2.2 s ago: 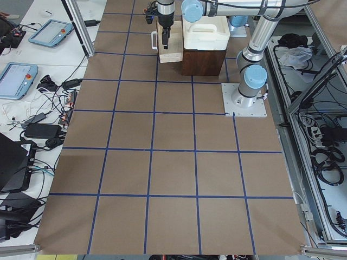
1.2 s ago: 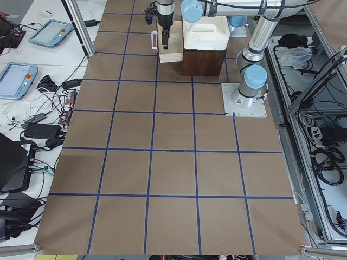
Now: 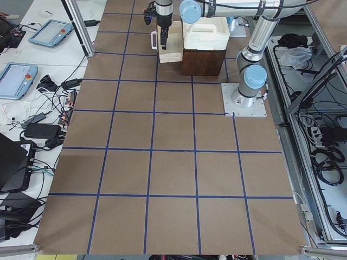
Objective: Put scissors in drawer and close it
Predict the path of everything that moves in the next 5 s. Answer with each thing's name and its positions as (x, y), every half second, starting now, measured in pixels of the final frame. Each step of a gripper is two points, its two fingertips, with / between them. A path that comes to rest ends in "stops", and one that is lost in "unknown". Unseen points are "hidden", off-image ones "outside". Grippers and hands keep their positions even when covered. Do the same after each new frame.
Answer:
robot's right gripper: outside outside (153, 1)/outside (152, 6)/(144, 5) (152, 7)/(145, 6) (150, 7)/(146, 7) (149, 1)/(145, 1) outside outside (162, 6)/(157, 6) (166, 20)/(161, 20)

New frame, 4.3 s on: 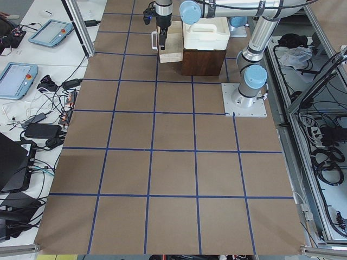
orange-handled scissors: hidden hidden (166, 35) (167, 36) (169, 38) (169, 39) (170, 40) (171, 42) stops
robot's right gripper: outside (165, 13)/(160, 13) (167, 28)/(162, 28) (167, 35)/(162, 35) (169, 38)/(164, 38) (170, 37)/(165, 38) (172, 38)/(167, 39) (173, 38)/(167, 39) (176, 35)/(163, 36) (171, 24)/(158, 22) (168, 3)/outside

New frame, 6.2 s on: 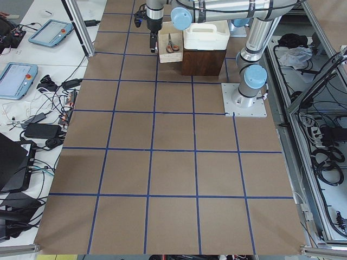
robot's left gripper: (153, 53)/(155, 42) (141, 52)/(142, 42) (140, 52)/(139, 42) (142, 54)/(140, 45) (146, 56)/(144, 47) (148, 54)/(147, 46) (152, 52)/(150, 43) (153, 51)/(152, 42) (156, 50)/(154, 41) (158, 50)/(156, 41) (160, 48)/(157, 40)

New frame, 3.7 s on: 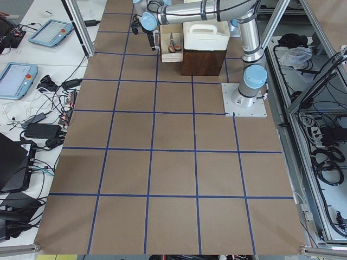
orange-handled scissors: (173, 44) (175, 44) (176, 44) (177, 44) (177, 44) (178, 44) (180, 44) (182, 44) hidden hidden hidden
wooden drawer with white handle: (172, 41) (173, 41) (175, 41) (176, 41) (176, 41) (176, 41) (178, 41) (181, 40) (183, 40) (186, 40) (189, 40)
robot's left gripper: (154, 50)/(153, 42) (157, 49)/(155, 41) (158, 49)/(156, 41) (159, 49)/(157, 40) (151, 53)/(149, 44) (157, 52)/(155, 43) (162, 50)/(159, 42) (165, 51)/(162, 43) (168, 51)/(165, 44) (172, 51)/(168, 43) (175, 51)/(172, 44)

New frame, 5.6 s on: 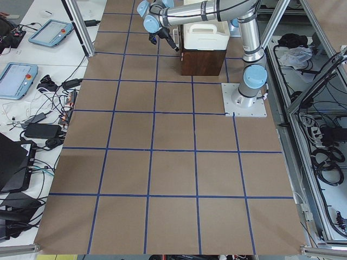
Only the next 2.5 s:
robot's left gripper: (178, 51)/(174, 44) (180, 50)/(177, 44) (177, 51)/(174, 44) (165, 47)/(161, 40) (151, 47)/(149, 37) (144, 46)/(143, 35)

